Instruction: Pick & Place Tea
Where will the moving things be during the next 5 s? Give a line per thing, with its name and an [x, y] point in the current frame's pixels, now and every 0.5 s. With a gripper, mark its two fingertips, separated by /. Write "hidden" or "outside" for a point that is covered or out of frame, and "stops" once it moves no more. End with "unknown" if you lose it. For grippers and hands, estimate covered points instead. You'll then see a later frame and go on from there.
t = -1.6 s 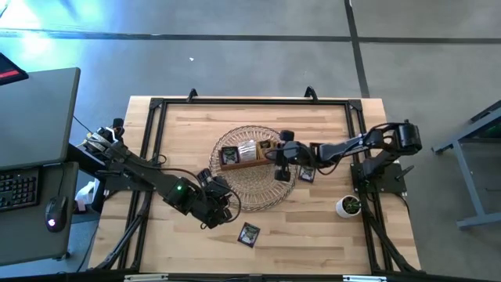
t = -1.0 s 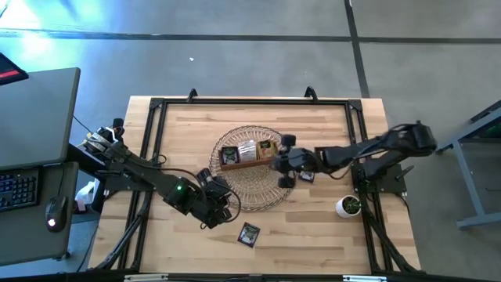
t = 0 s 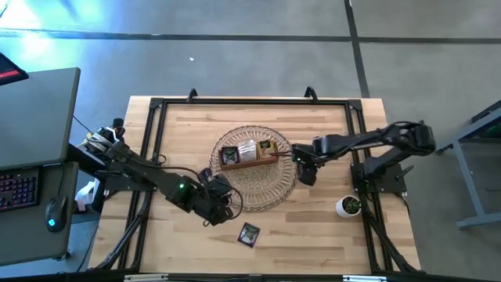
dark tea packet: hidden hidden [300, 169] [268, 166] [236, 163] [230, 160] [230, 158] stops
robot's left gripper: [229, 189]/[232, 194] [229, 189]/[232, 194] [229, 189]/[232, 194] [229, 188]/[232, 194] [215, 178]/[219, 184] [214, 178]/[218, 184] [214, 178]/[218, 183] [214, 181]/[217, 187] [240, 222]/[241, 229] [252, 227]/[251, 233] [252, 220]/[251, 226]
robot's right gripper: [307, 168]/[309, 162] [307, 172]/[310, 166] [308, 169]/[308, 168] [268, 165]/[268, 165] [234, 157]/[234, 157] [233, 152]/[233, 152] [232, 153]/[232, 149] [245, 155]/[245, 150] [282, 191]/[284, 184] [278, 244]/[277, 237] [281, 234]/[280, 228]

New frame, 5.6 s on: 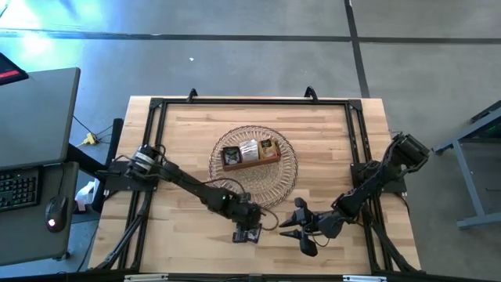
dark tea packet: [251, 232] [256, 230] [251, 224] [243, 202] hidden hidden hidden hidden hidden [231, 156] [231, 156]
robot's left gripper: [251, 219]/[250, 224] [252, 221]/[252, 222] [255, 218]/[255, 218] [243, 188]/[243, 188] [236, 153]/[236, 153] [232, 148]/[232, 148] [236, 152]/[236, 154] [220, 153]/[223, 159] [209, 150]/[213, 157] [186, 156]/[190, 161] [178, 143]/[182, 147]
robot's right gripper: [281, 234]/[280, 228] [281, 238]/[279, 231] [281, 238]/[279, 231] [281, 238]/[279, 231] [281, 237]/[280, 231] [281, 237]/[280, 230] [281, 237]/[280, 231] [283, 240]/[281, 233] [310, 202]/[308, 195] [326, 177]/[325, 169] [329, 160]/[329, 153]

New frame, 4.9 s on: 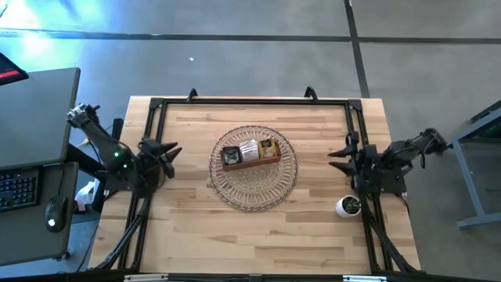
robot's left gripper: [179, 144]/[183, 148] [184, 148]/[186, 153] [190, 164]/[190, 171] [192, 158]/[192, 166] [194, 163]/[193, 170] [198, 164]/[198, 171] stops
robot's right gripper: [329, 163]/[328, 156] [322, 160]/[322, 153] [322, 165]/[321, 158] [322, 166]/[320, 159] [320, 166]/[318, 159] stops

